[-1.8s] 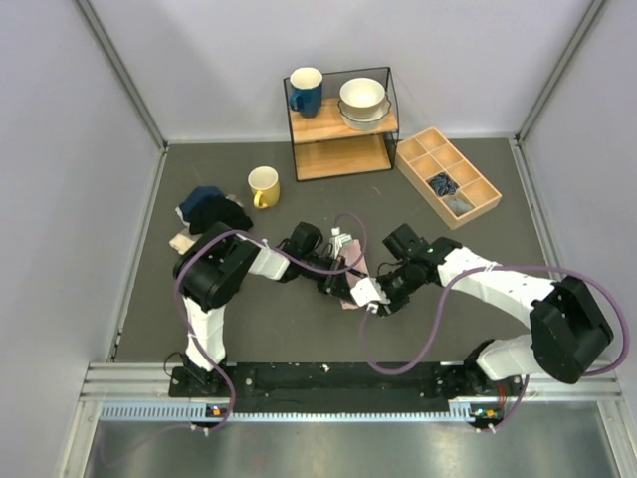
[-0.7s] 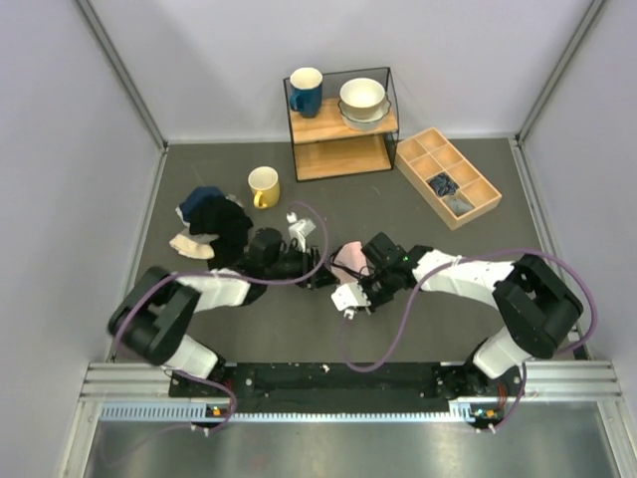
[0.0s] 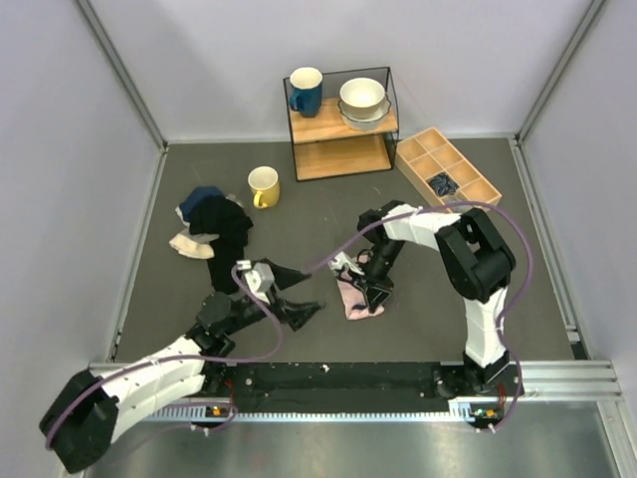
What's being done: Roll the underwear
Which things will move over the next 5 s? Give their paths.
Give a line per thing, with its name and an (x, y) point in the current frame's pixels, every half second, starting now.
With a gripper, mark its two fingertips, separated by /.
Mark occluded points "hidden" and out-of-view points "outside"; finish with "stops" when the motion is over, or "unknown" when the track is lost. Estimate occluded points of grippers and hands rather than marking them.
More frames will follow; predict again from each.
robot's left gripper: (312, 275)/(326, 302) (356, 309)/(361, 341) (361, 309)/(362, 316) (362, 313)/(362, 313) (363, 308)/(363, 308) (362, 306)/(362, 306) (359, 303)/(362, 304) (333, 296)/(338, 302) (347, 312)/(348, 330) (360, 298)/(361, 315) (358, 289)/(359, 308)
robot's right gripper: (370, 311)/(370, 310) (371, 315)/(371, 314) (372, 315)/(371, 313) (380, 290)/(377, 283) (392, 292)/(388, 279) (376, 312)/(368, 299) (369, 305)/(366, 299) (372, 307)/(370, 302) (372, 300)/(371, 296) stops

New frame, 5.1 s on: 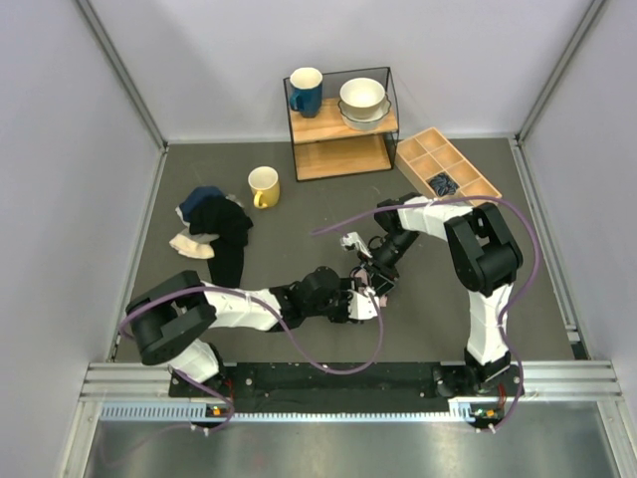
pink underwear: (368, 289) (369, 290) (369, 291) (369, 288) (370, 285) (370, 284) (375, 287) (379, 285) stops
robot's left gripper: (357, 289)/(358, 309) (361, 297)/(361, 302) (361, 307)/(361, 307) (364, 302)/(364, 302) (363, 299)/(363, 300) (359, 294)/(363, 297) (327, 276)/(333, 288) (361, 294)/(361, 310) (372, 281)/(371, 296) (373, 290)/(373, 290) (373, 297)/(373, 297)
robot's right gripper: (373, 301)/(371, 297) (373, 302)/(371, 297) (388, 274)/(388, 266) (414, 283)/(413, 257) (385, 313)/(374, 289) (377, 302)/(373, 292) (381, 296)/(379, 290) (384, 289)/(383, 286) (384, 289)/(383, 286) (385, 290)/(384, 283) (412, 262)/(414, 253)

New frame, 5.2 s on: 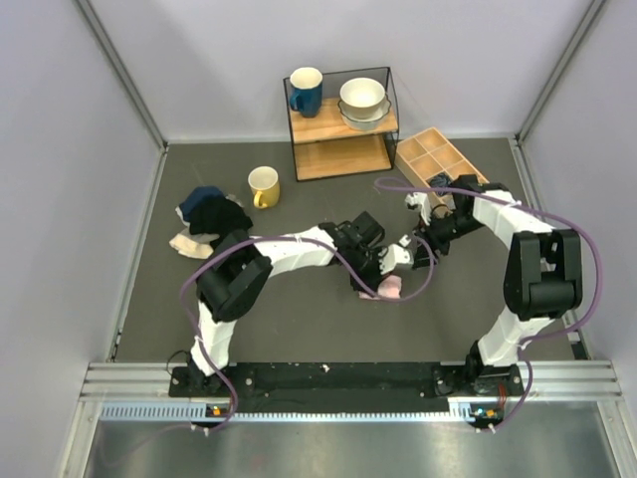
pink underwear: (381, 288) (380, 287) (380, 288) (380, 288) (382, 289) (383, 290) (383, 290) (396, 272) (412, 249) (429, 226) (465, 193)
robot's left gripper: (375, 296)/(375, 296) (374, 294)/(374, 294) (373, 294)/(373, 294) (375, 295)/(375, 295) (377, 296)/(377, 296) (379, 296)/(379, 296) (378, 296)/(379, 296) (367, 287)/(370, 290) (344, 277)/(350, 283) (290, 230)/(313, 253) (266, 253)/(291, 276)
robot's right gripper: (411, 267)/(415, 257) (401, 274)/(405, 266) (399, 273)/(404, 267) (404, 272)/(412, 265) (396, 278)/(406, 277) (386, 282)/(397, 283) (388, 286)/(391, 286) (387, 286)/(387, 286) (388, 284)/(388, 284) (431, 228)/(431, 228) (481, 186)/(481, 186)

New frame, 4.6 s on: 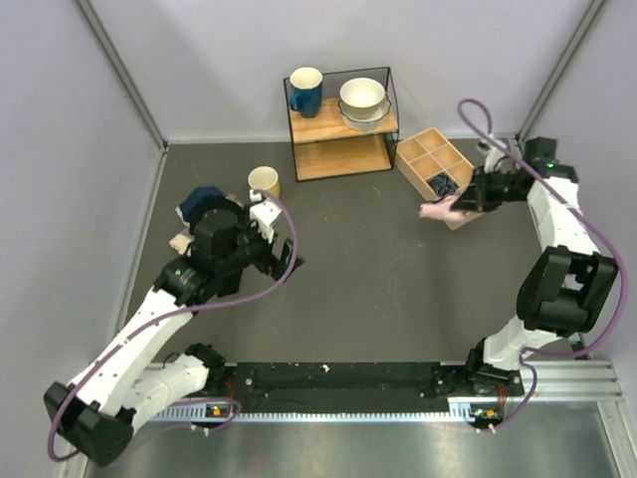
pink underwear: (442, 210) (470, 190) (476, 192) (479, 193) stops
robot's left gripper: (278, 236)/(303, 259) (265, 253)/(290, 276) (265, 256)/(291, 278) (267, 257)/(292, 279) (268, 258)/(292, 280) (269, 257)/(293, 280) (269, 256)/(293, 280) (269, 256)/(293, 280) (265, 254)/(291, 275) (249, 245)/(279, 263) (233, 249)/(265, 266)
robot's right gripper: (453, 208)/(453, 208) (483, 189)/(483, 189) (489, 185)/(489, 185) (488, 191)/(488, 191) (484, 196)/(484, 195) (484, 196)/(492, 193) (488, 185)/(490, 184) (473, 200)/(475, 200) (476, 184)/(479, 183) (454, 181)/(482, 163) (457, 173)/(490, 166)

